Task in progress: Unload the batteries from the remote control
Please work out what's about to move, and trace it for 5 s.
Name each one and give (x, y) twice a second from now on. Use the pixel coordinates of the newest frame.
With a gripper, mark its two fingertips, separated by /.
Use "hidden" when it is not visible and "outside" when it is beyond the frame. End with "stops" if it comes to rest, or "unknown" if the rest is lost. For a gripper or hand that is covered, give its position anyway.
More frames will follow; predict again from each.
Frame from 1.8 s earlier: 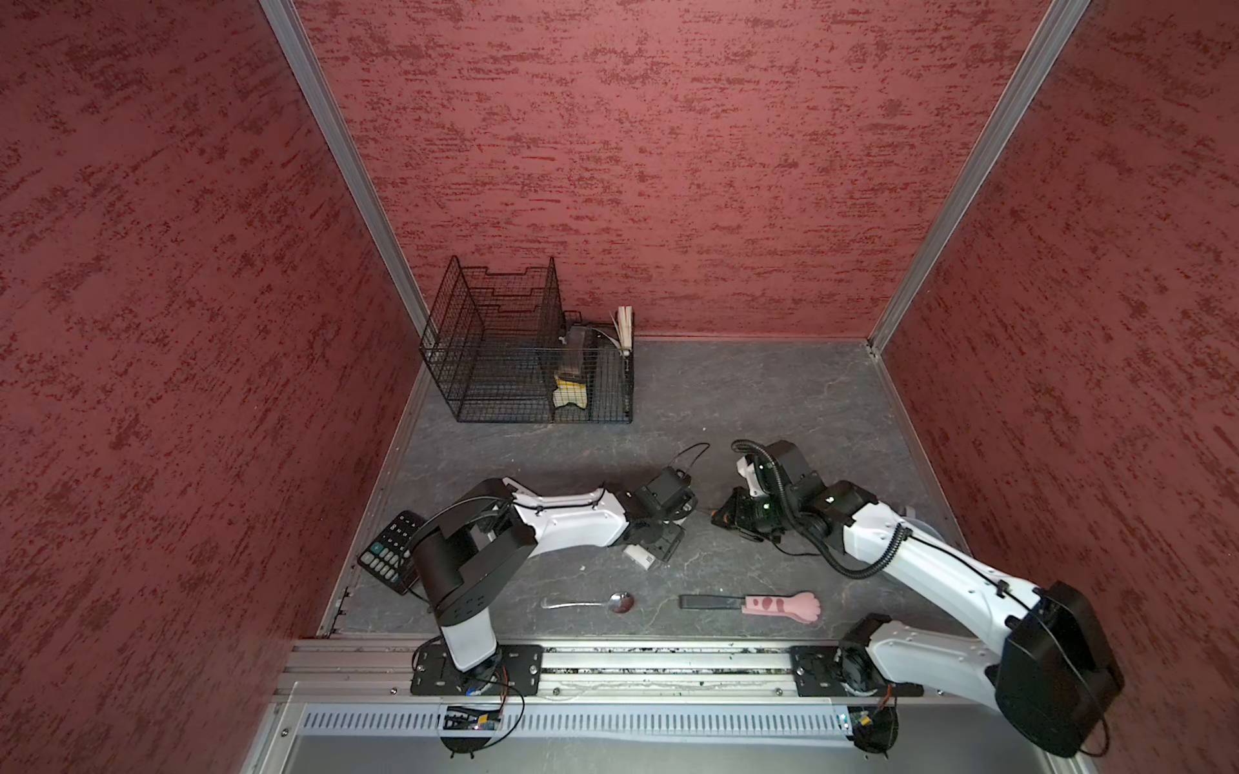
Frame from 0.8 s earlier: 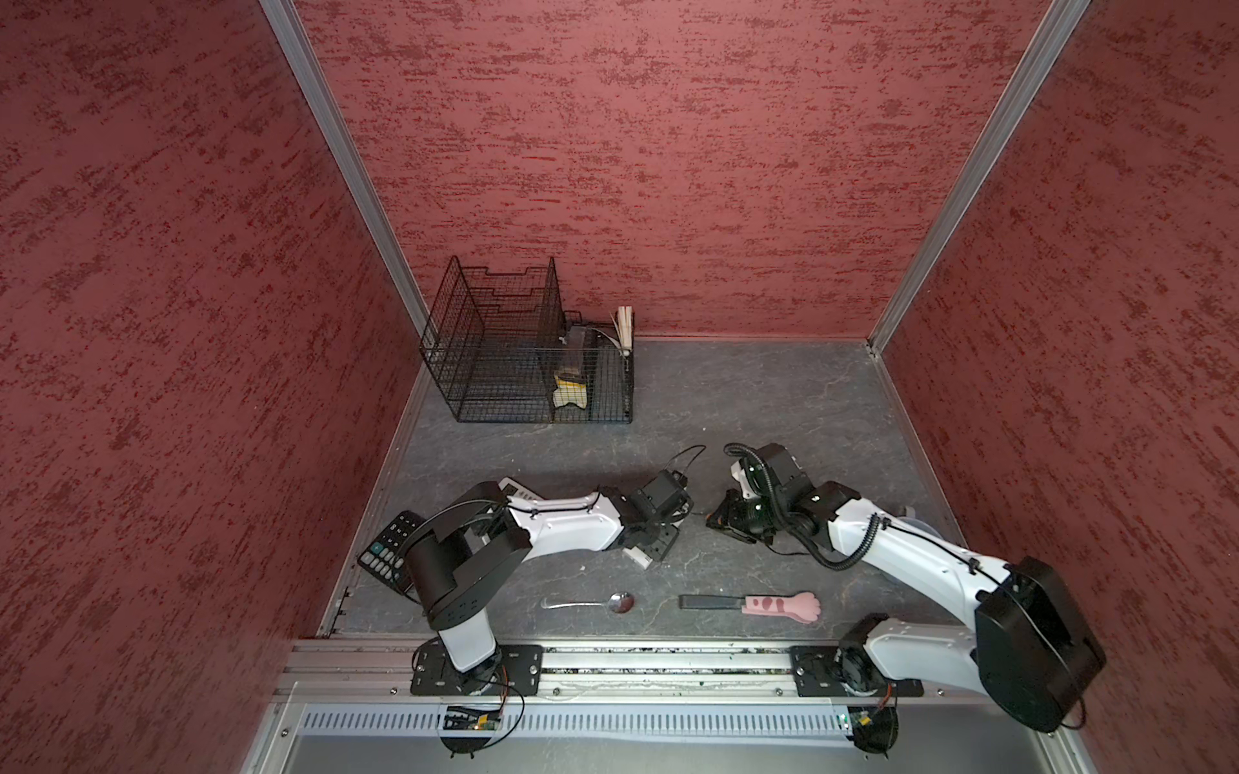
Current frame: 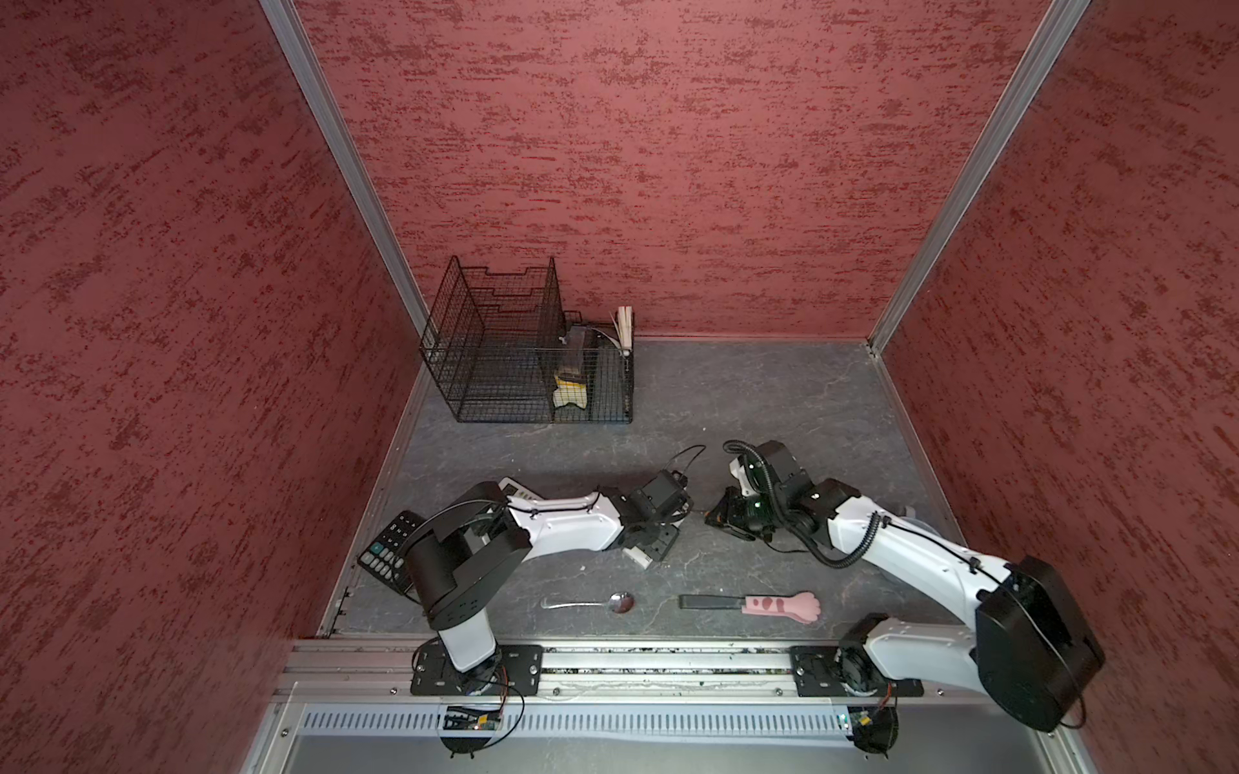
orange-handled screwdriver: (712, 517) (709, 517) (711, 512) (711, 511) (710, 511) (709, 511) (709, 511) (708, 511) (707, 511) (707, 510) (699, 483)

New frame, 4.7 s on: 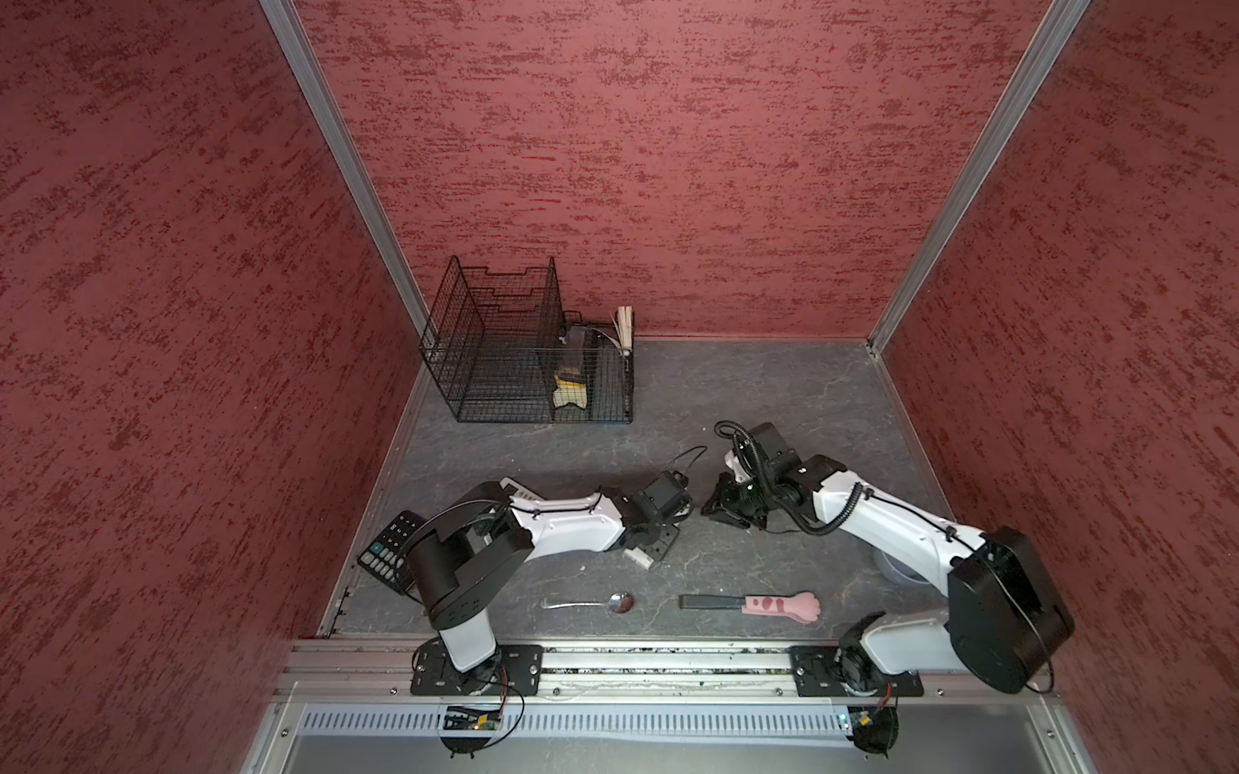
orange-handled screwdriver: (707, 509) (694, 465) (695, 466) (705, 492) (707, 511) (708, 514) (708, 517) (706, 515) (695, 501) (699, 488) (700, 485)
robot's left gripper: (648, 526)/(668, 543) (648, 526)/(669, 542) (648, 523)/(675, 545) (639, 528)/(666, 549) (641, 528)/(664, 546) (641, 529)/(664, 546) (642, 529)/(664, 547) (642, 529)/(664, 547) (643, 527)/(665, 545) (635, 526)/(666, 547) (619, 544)/(657, 557)
robot's right gripper: (700, 512)/(708, 516) (688, 473)/(695, 476) (690, 466)/(697, 468) (701, 496)/(708, 499) (701, 514)/(708, 517) (703, 522)/(711, 525) (704, 523)/(711, 526) (700, 521)/(708, 524) (687, 504)/(694, 507) (694, 491)/(701, 493) (697, 488)/(704, 490)

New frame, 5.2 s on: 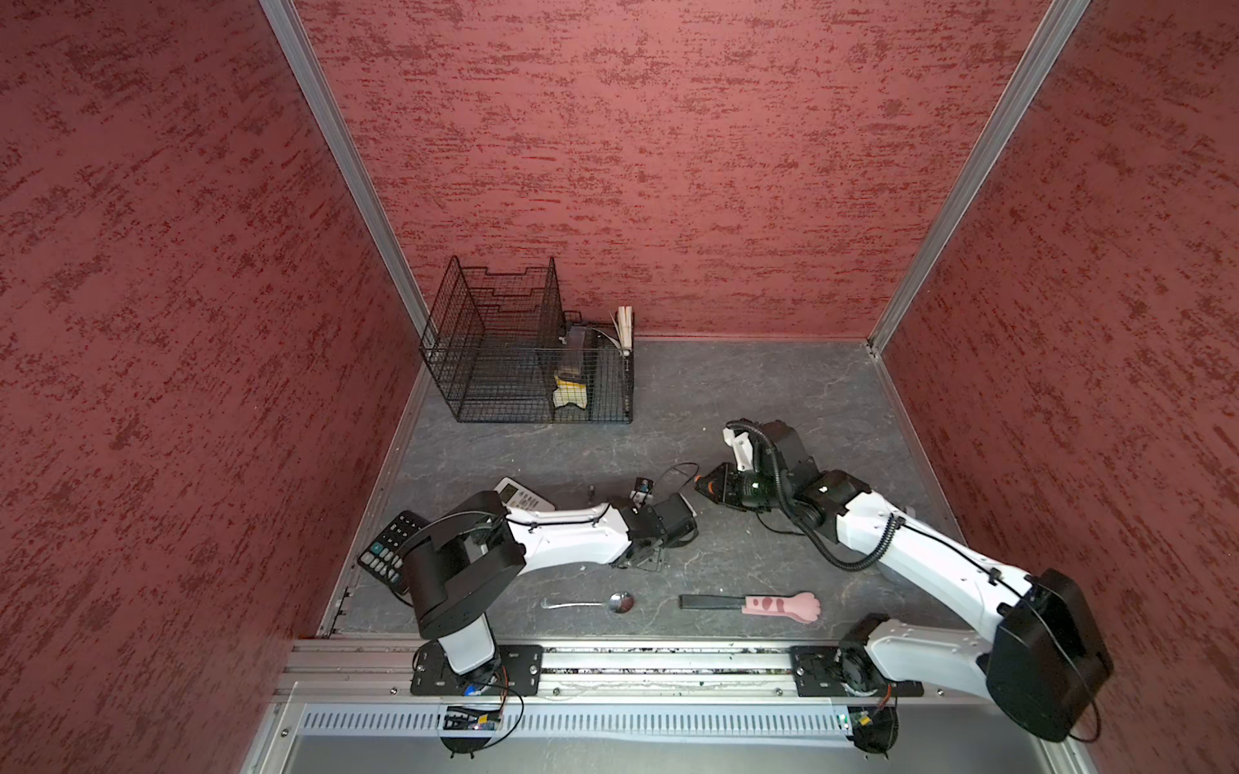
orange-handled screwdriver: (701, 484) (708, 504) (716, 535) (714, 538) (710, 538) (709, 538) (708, 536) (707, 534) (703, 518) (706, 515) (713, 508)
small dark battery: hidden (680, 524) (681, 522) (681, 522) (681, 522) (681, 522) (681, 522) (680, 519) (682, 508) (694, 492) (700, 479)
robot's left gripper: (608, 541)/(647, 551) (606, 532)/(641, 542) (615, 512)/(647, 514) (619, 511)/(649, 513) (620, 508)/(650, 510) (622, 505)/(652, 508) (622, 504)/(652, 508) (622, 504)/(651, 508) (624, 504)/(652, 509) (622, 504)/(653, 509) (611, 520)/(643, 524)
robot's right gripper: (697, 486)/(704, 488) (704, 507)/(711, 509) (714, 541)/(720, 543) (712, 545)/(719, 546) (707, 545)/(714, 546) (704, 543)/(710, 544) (703, 541)/(709, 542) (703, 539)/(709, 541) (699, 522)/(705, 523) (701, 522)/(707, 523) (709, 511)/(715, 512)

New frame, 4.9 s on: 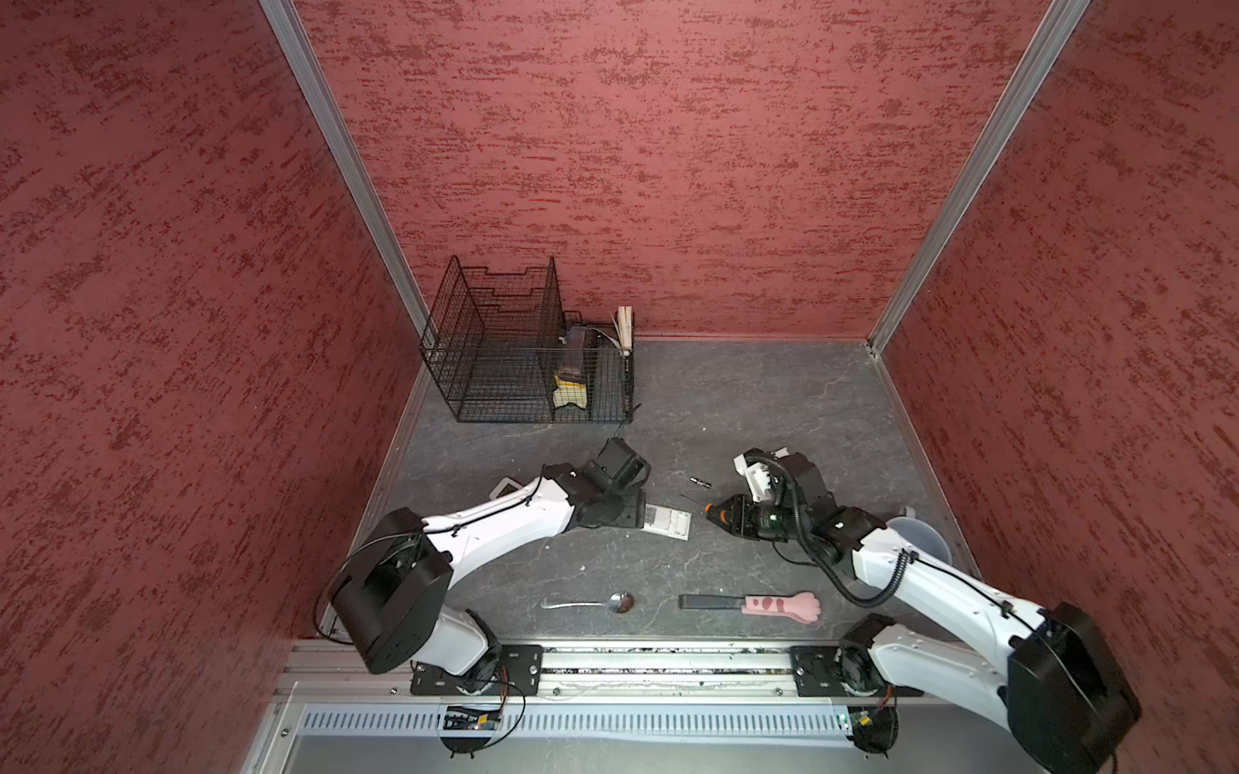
white remote with open battery compartment: (652, 519) (654, 522) (654, 517) (654, 497) (654, 488) stops
orange-handled screwdriver: (710, 511) (722, 497) (743, 496) (752, 494) (751, 490) (737, 504) (726, 506) stops
robot's left gripper: (607, 509)/(642, 512) (623, 554)/(652, 561) (635, 532)/(664, 537) (638, 504)/(666, 509) (638, 499)/(670, 504) (620, 503)/(656, 506) (538, 507)/(578, 495) (502, 514)/(540, 496) (505, 513)/(540, 494) (515, 512)/(540, 495) (522, 512)/(543, 497)
robot's right gripper: (708, 515)/(714, 517) (718, 502)/(724, 504) (737, 499)/(744, 501) (751, 497)/(758, 500) (748, 491)/(754, 494) (748, 501)/(761, 507) (746, 496)/(762, 502) (743, 479)/(761, 485) (739, 476)/(757, 481) (739, 476)/(757, 481) (734, 471)/(750, 475)

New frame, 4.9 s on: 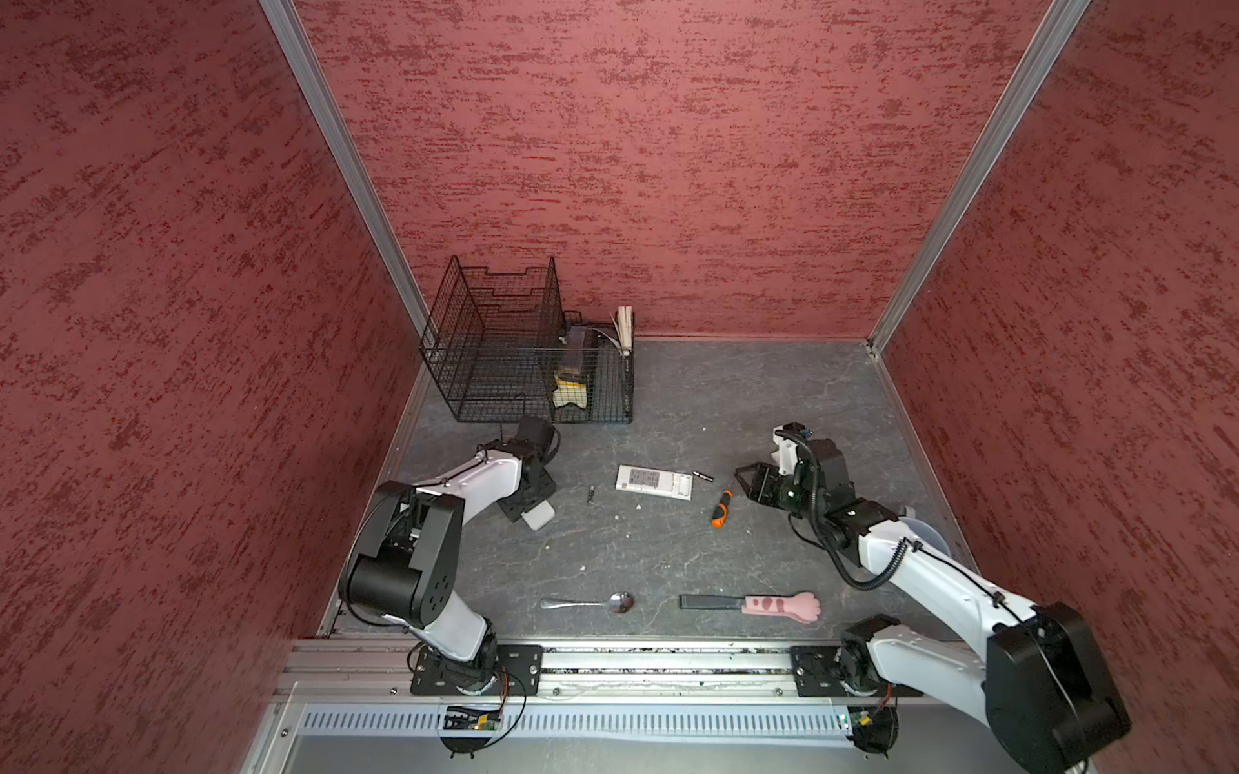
white remote with display: (527, 501) (571, 501) (620, 484) (642, 475) (646, 474) (647, 471) (651, 473) (645, 479) stops
robot's left gripper: (518, 509)/(540, 494) (565, 510)/(587, 496) (624, 477)/(646, 467) (641, 478)/(663, 467) (647, 476)/(669, 466) (647, 471)/(669, 461) (629, 462)/(659, 445) (604, 453)/(634, 434) (608, 471)/(633, 455) (613, 471)/(633, 458) (617, 467)/(630, 458)
robot's right gripper: (736, 472)/(752, 477) (717, 480)/(731, 482) (674, 507)/(688, 504) (665, 493)/(680, 492) (656, 485)/(669, 485) (657, 479)/(663, 479) (657, 483)/(663, 482) (655, 492)/(662, 488) (645, 492)/(652, 487) stops

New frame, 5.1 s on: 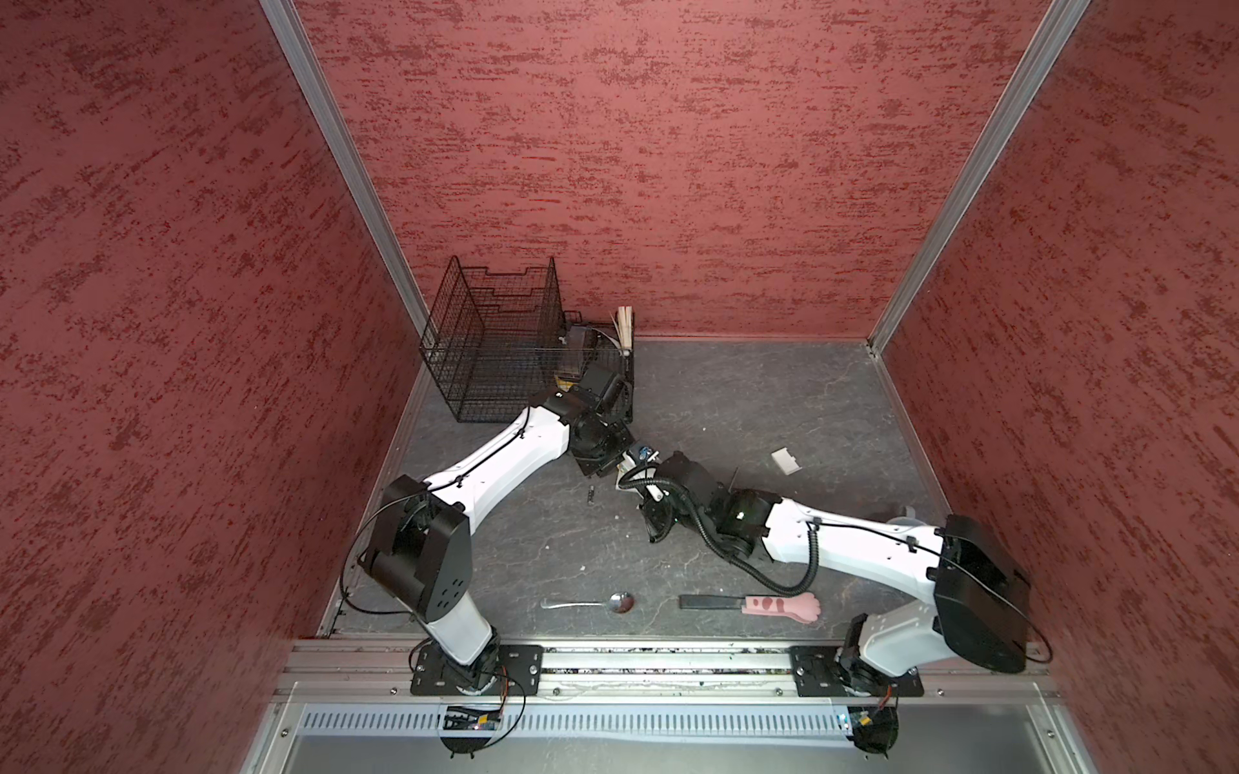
white remote with display: (637, 480) (635, 478) (633, 466) (627, 464) (625, 462) (625, 462) (625, 459) (626, 457) (628, 457) (629, 457) (631, 441)
robot's left gripper: (618, 466)/(630, 457) (618, 463)/(628, 455) (614, 448)/(623, 441) (599, 444)/(620, 432) (602, 437)/(612, 432) (603, 437)/(611, 432) (604, 433)/(611, 427) (605, 428)/(611, 423) (603, 422)/(609, 417) (612, 429)/(615, 425) (609, 416)/(610, 413)
robot's right gripper: (640, 488)/(646, 482) (637, 487)/(644, 481) (633, 475)/(639, 470) (629, 476)/(636, 471) (628, 477)/(635, 472) (628, 478)/(635, 472) (628, 472)/(635, 467) (619, 468)/(636, 458) (635, 470)/(659, 456) (674, 441)/(695, 441) (667, 440)/(684, 446)

